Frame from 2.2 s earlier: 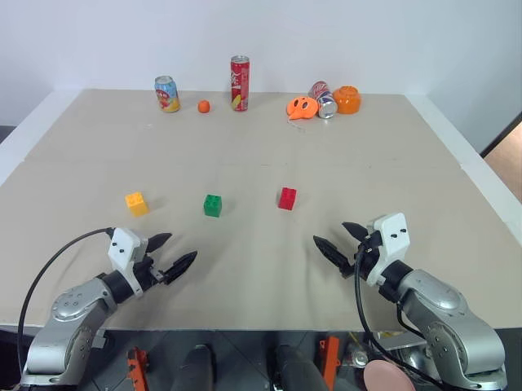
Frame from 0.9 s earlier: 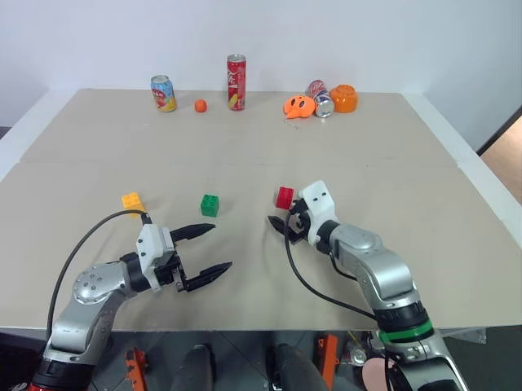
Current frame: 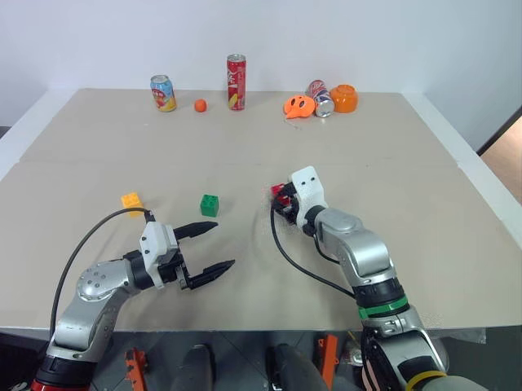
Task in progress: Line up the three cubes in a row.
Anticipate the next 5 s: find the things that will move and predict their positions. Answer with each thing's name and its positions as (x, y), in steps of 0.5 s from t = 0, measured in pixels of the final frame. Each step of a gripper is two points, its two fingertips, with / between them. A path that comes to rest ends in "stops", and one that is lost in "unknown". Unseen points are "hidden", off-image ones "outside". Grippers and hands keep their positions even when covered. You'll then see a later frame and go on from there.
red toy cube: (281, 195) (279, 198) (284, 223) (283, 238) (281, 248) (280, 251) (280, 250) (283, 249) stops
left gripper: (219, 224)/(236, 260) (216, 222)/(232, 259) (198, 239)/(208, 280) (192, 245)/(202, 287) (191, 246)/(201, 289) (189, 242)/(202, 283) (184, 235)/(204, 263) (184, 218)/(214, 231) (190, 208)/(219, 215) (199, 205)/(220, 210) (208, 205)/(221, 213)
right gripper: (272, 200)/(285, 189) (276, 207)/(287, 194) (284, 232)/(291, 215) (285, 246)/(289, 227) (283, 257)/(285, 237) (300, 265)/(295, 235) (302, 230)/(304, 197) (285, 220)/(295, 186) (272, 233)/(283, 198) (269, 234)/(279, 199) (276, 238)/(284, 201)

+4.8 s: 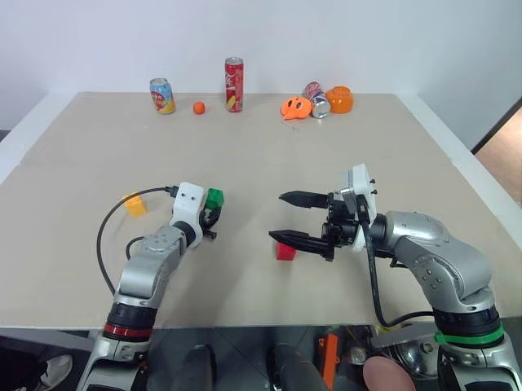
green toy cube: (214, 200) (219, 210) (232, 217) (240, 231) (241, 241) (242, 246) (242, 246) (236, 247) stops
yellow toy cube: (135, 204) (134, 204) hidden hidden (135, 203) (135, 203) (135, 203) (126, 206) stops
left gripper: (206, 203)/(221, 207) (213, 209)/(222, 222) (228, 211)/(232, 228) (236, 225)/(238, 242) (236, 234)/(239, 251) (237, 239)/(240, 256) (241, 228)/(240, 257) (211, 234)/(205, 266) (197, 227)/(199, 255) (147, 223)/(180, 231) (99, 222)/(139, 226)
right gripper: (268, 233)/(278, 197) (286, 246)/(292, 208) (279, 292)/(297, 253) (282, 288)/(302, 251) (284, 285)/(304, 248) (282, 281)/(300, 244) (281, 280)/(299, 244) (284, 272)/(299, 236) (276, 189)/(298, 161) (236, 192)/(253, 168) (218, 200)/(233, 173)

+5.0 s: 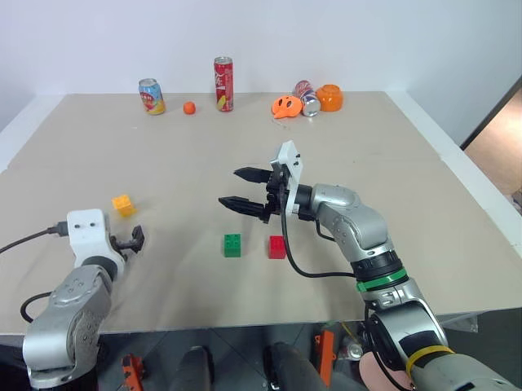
yellow toy cube: (123, 206) hidden (122, 206) (123, 203) (135, 199) (187, 191) (201, 231) (200, 239) (198, 245) (196, 246) (188, 247)
left gripper: (99, 222)/(139, 226) (113, 210)/(153, 213) (107, 207)/(145, 209) (108, 203)/(136, 205) (128, 199)/(148, 202) (180, 188)/(199, 199) (197, 221)/(206, 243) (199, 230)/(204, 252) (198, 235)/(203, 258) (195, 236)/(201, 259) (188, 237)/(194, 259)
right gripper: (218, 200)/(233, 173) (221, 201)/(236, 172) (226, 199)/(241, 172) (226, 198)/(242, 171) (237, 199)/(252, 171) (278, 223)/(290, 190) (308, 265)/(326, 231) (305, 266)/(323, 231) (299, 264)/(316, 230) (295, 264)/(312, 229) (295, 260)/(311, 225)

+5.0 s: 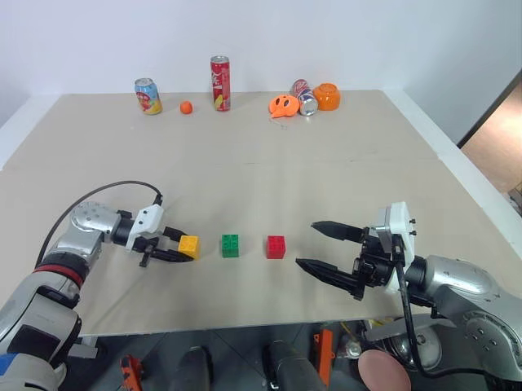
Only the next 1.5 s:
left gripper: (188, 237)/(194, 259) (195, 234)/(188, 268) (154, 225)/(154, 256) (131, 207)/(146, 229)
right gripper: (295, 260)/(311, 225) (294, 259)/(309, 225) (300, 240)/(316, 209) (300, 217)/(319, 191)

